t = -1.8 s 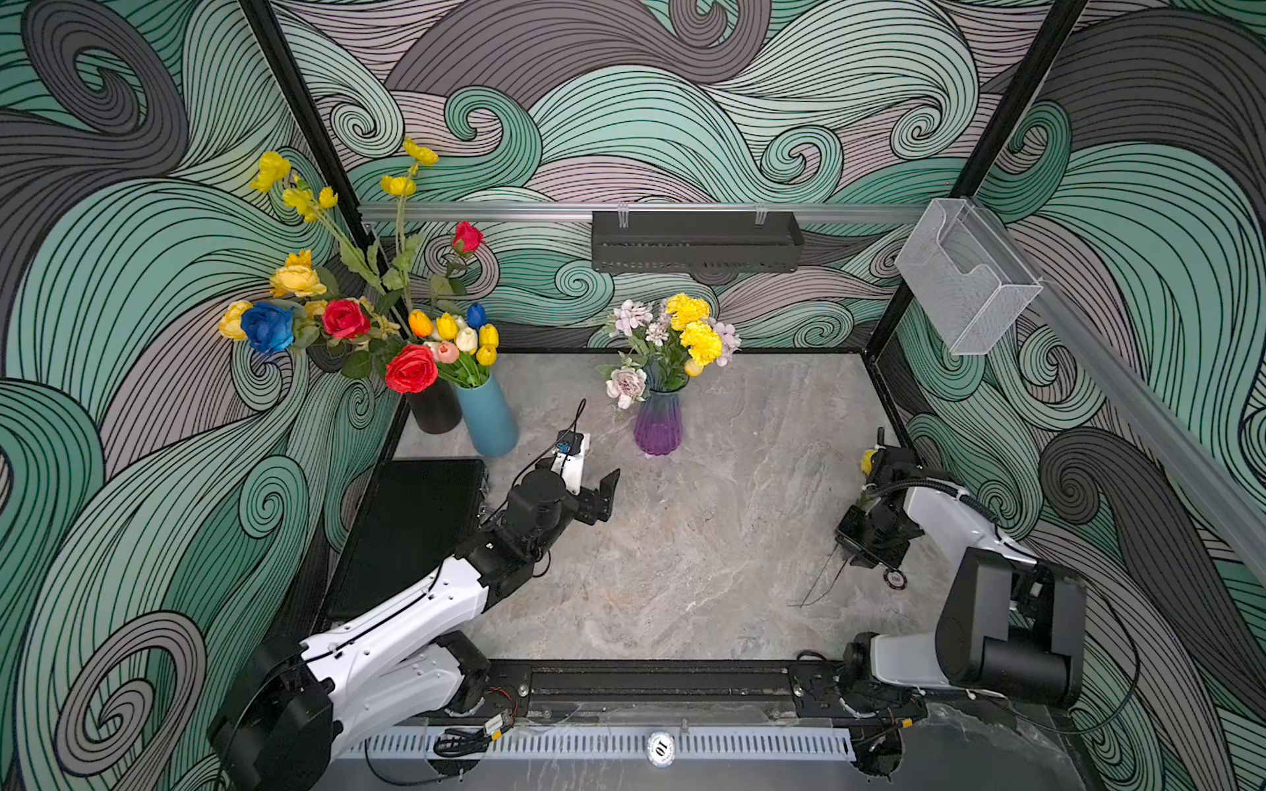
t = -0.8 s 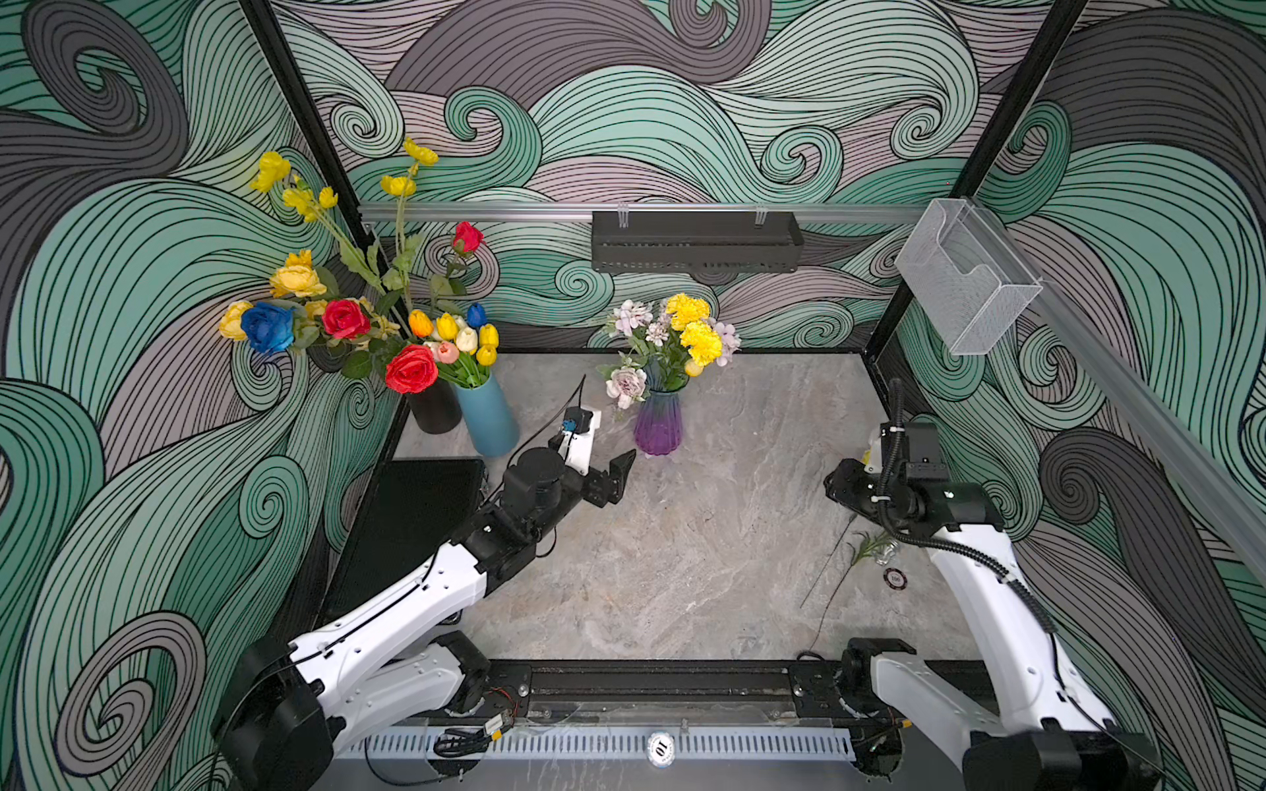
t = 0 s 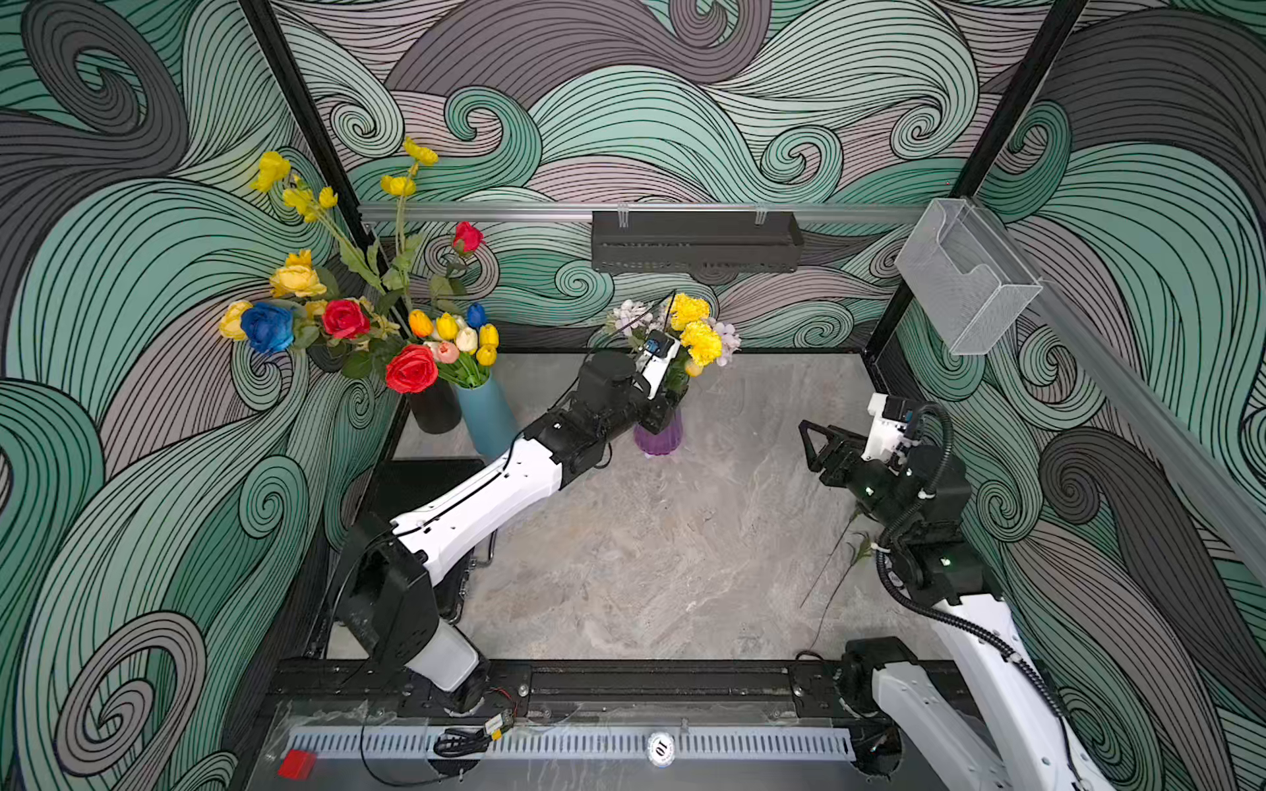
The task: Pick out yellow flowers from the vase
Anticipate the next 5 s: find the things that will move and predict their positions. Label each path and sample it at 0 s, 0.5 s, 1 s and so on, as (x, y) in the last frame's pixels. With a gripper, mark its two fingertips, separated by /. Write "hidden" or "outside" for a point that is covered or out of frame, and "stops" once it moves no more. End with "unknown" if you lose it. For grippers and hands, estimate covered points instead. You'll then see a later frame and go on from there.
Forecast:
yellow carnation: (683, 374) (683, 374) (683, 373) (684, 370) (683, 366) (678, 364) (673, 360) (671, 355) stops
robot's left gripper: (659, 372)/(684, 388) (667, 362)/(683, 373) (671, 352)/(685, 361) (673, 344)/(692, 355) (680, 338)/(690, 343) (674, 338)/(684, 343) (672, 329)/(682, 335) (669, 321)/(681, 327) stops
robot's right gripper: (801, 424)/(825, 429) (795, 432)/(819, 433) (793, 434)/(818, 434) (792, 434)/(816, 435) (780, 436)/(810, 435) (756, 441)/(786, 437) (720, 445)/(750, 431) (684, 429)/(713, 407) (654, 395)/(679, 372) (647, 378)/(659, 366) (648, 375)/(650, 372)

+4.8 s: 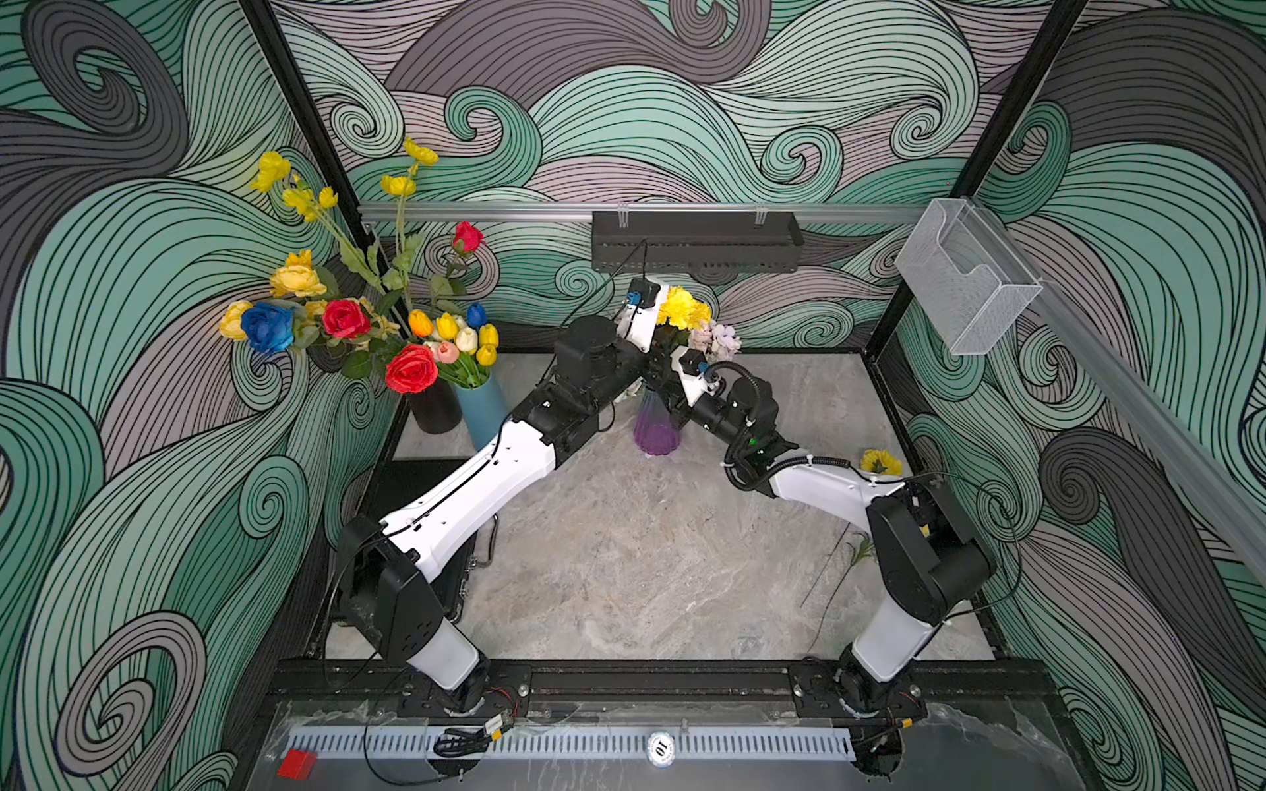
yellow carnation: (669, 350) (672, 340) (690, 312) (726, 304) (787, 362) (848, 420) (861, 471) (860, 512) (855, 521) (846, 526) (845, 526)
robot's left gripper: (668, 316)/(680, 323) (662, 313)/(680, 323) (613, 334)/(652, 353) (560, 398)/(607, 407) (548, 446)/(593, 450) (548, 455)/(593, 462) (547, 455)/(593, 463) (548, 457)/(594, 465) (548, 457)/(593, 465) (548, 457)/(593, 465) (560, 457)/(603, 468)
robot's right gripper: (647, 376)/(653, 370) (648, 375)/(649, 373) (659, 350)/(660, 349) (690, 334)/(692, 333) (754, 377)/(755, 376) (820, 447)/(822, 447) (848, 500)/(850, 502) (841, 531)/(842, 532) (836, 545)/(838, 547) (836, 542)/(847, 551) (836, 497)/(853, 510)

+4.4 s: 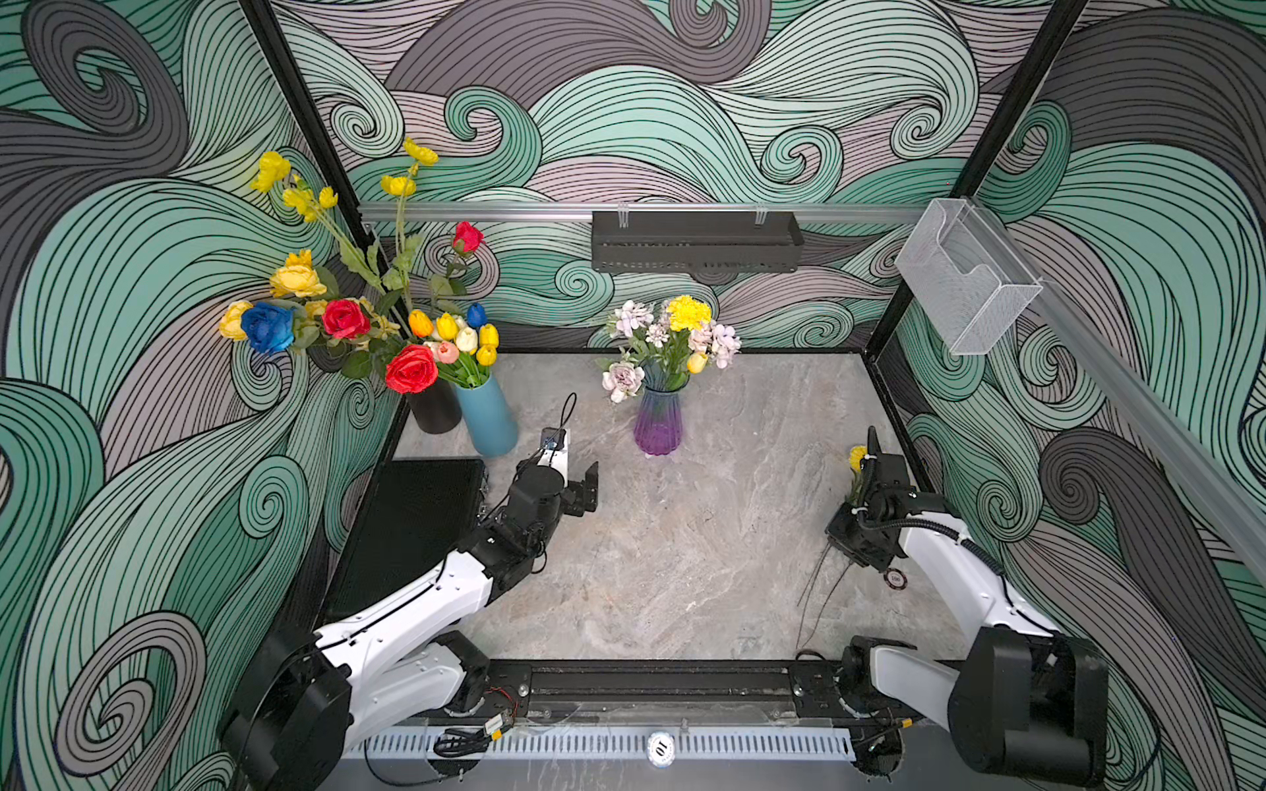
robot's left gripper: (548, 457)/(593, 465) (555, 458)/(599, 467) (606, 406)/(641, 418) (649, 361)/(677, 371) (662, 352)/(684, 358) (669, 335)/(689, 341) (672, 327)/(685, 330) (667, 317)/(684, 321) (667, 314)/(686, 317) (672, 314)/(683, 317) (666, 303)/(676, 306)
robot's right gripper: (836, 543)/(846, 551) (837, 513)/(852, 525) (814, 449)/(834, 463) (803, 430)/(825, 442) (800, 434)/(823, 445) (799, 437)/(823, 448) (799, 436)/(824, 446) (799, 435)/(823, 445) (798, 435)/(822, 444) (795, 435)/(820, 445) (779, 435)/(805, 442)

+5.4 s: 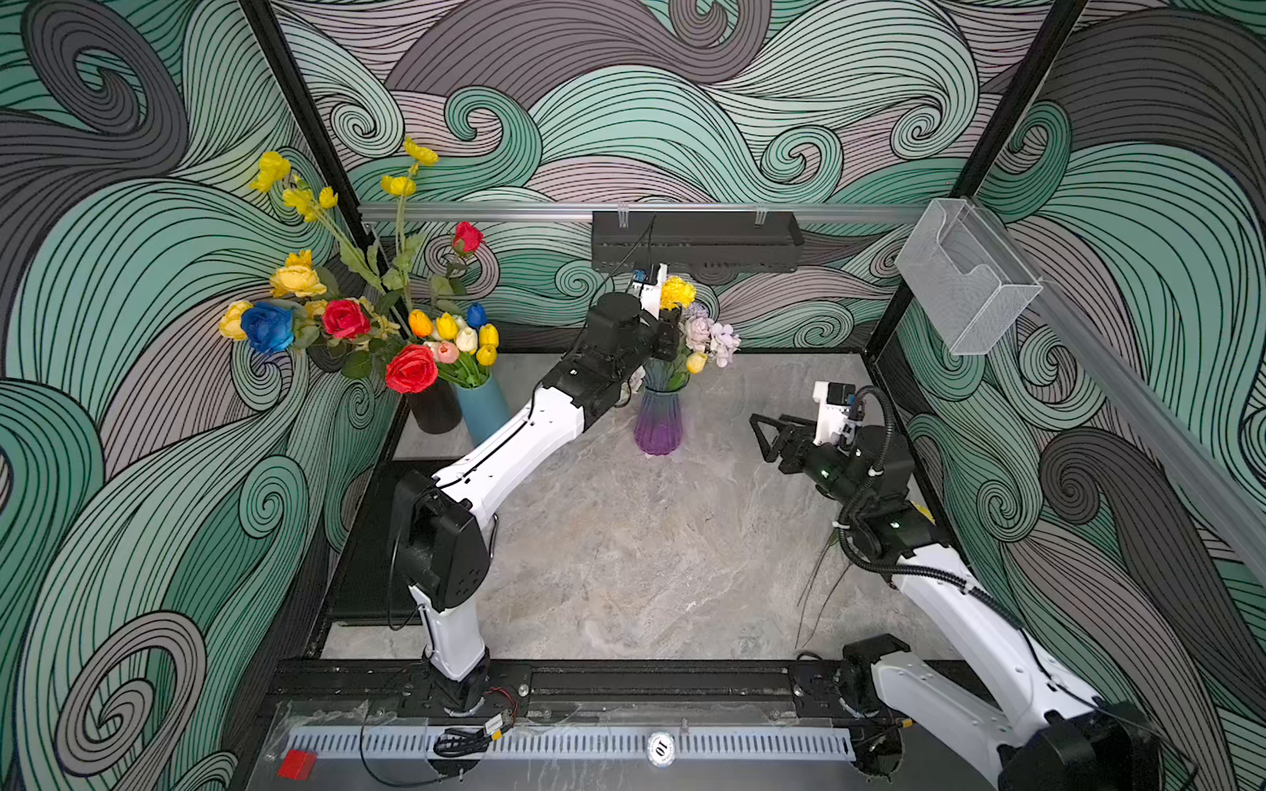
yellow carnation: (669, 342) (667, 333) (665, 324) (665, 323) (677, 311) (700, 295) (768, 267) (816, 346) (859, 452) (866, 514) (865, 527)
robot's left gripper: (668, 307)/(679, 310) (668, 291)/(679, 294) (665, 286)/(677, 290) (667, 286)/(679, 290) (652, 287)/(677, 295) (600, 350)/(640, 364) (567, 415)/(608, 425) (555, 447)/(598, 455) (554, 457)/(596, 466) stops
robot's right gripper: (751, 417)/(777, 417) (672, 402)/(696, 382) (655, 381)/(671, 367) (654, 367)/(657, 365) (657, 364)/(658, 363) (671, 335)/(672, 334) (716, 316)/(718, 315) (796, 365)/(798, 365) (819, 490)/(820, 491) (831, 540)/(832, 542) (828, 549)/(840, 560)

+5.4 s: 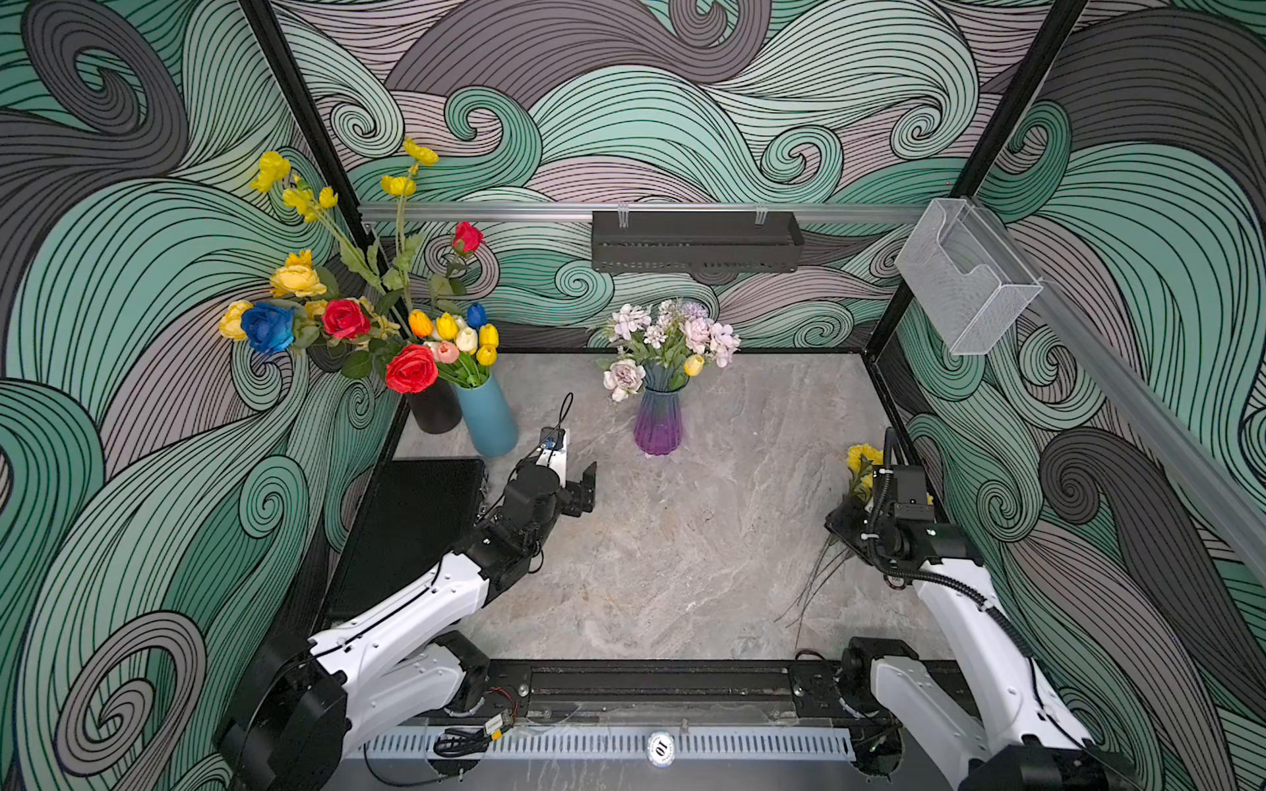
purple glass vase: (659, 417) (659, 417) (659, 417) (659, 417) (659, 416) (660, 412) (705, 404) (759, 395) (791, 386) (804, 380) (805, 382)
robot's right gripper: (827, 515)/(848, 533) (727, 438)/(755, 437) (665, 420)/(694, 405) (647, 395)/(681, 375) (643, 393)/(676, 375) (648, 389)/(673, 376) (676, 384)/(702, 374) (755, 371)/(785, 368) (799, 353)/(829, 354) (795, 353)/(840, 357) (797, 378)/(843, 387)

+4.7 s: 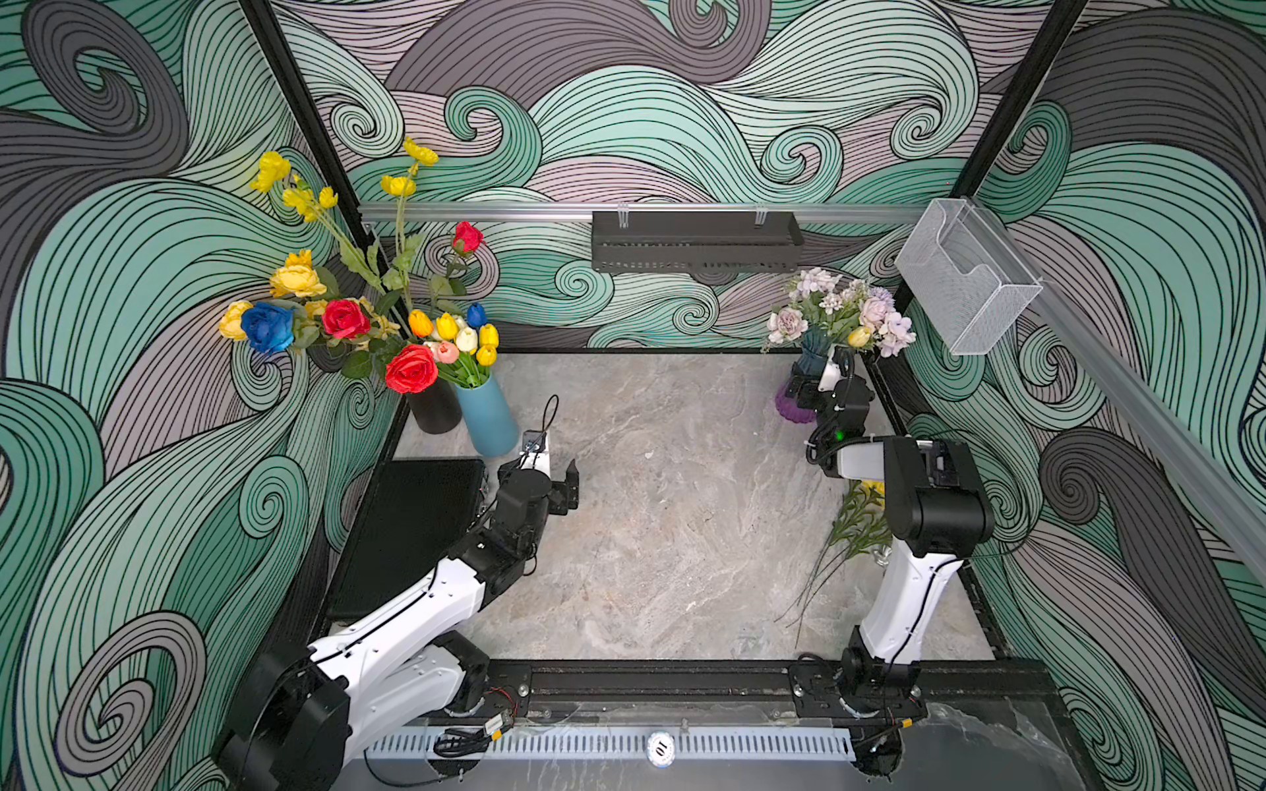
blue vase with tulips: (485, 413) (485, 413) (485, 413) (485, 413) (485, 412) (485, 410) (485, 408) (487, 408) (497, 408) (543, 402) (609, 395)
robot's left gripper: (526, 459)/(571, 463) (518, 449)/(563, 450) (457, 423)/(507, 410) (452, 405)/(502, 394) (453, 400)/(501, 389) (461, 392)/(502, 383) (462, 390)/(500, 382) (462, 392)/(498, 385) (474, 392)/(509, 387) (526, 381)/(560, 383) (603, 368)/(633, 377)
robot's right gripper: (797, 364)/(842, 370) (793, 387)/(838, 397) (764, 396)/(807, 402) (750, 408)/(791, 409) (751, 409)/(793, 410) (750, 414)/(792, 414) stops

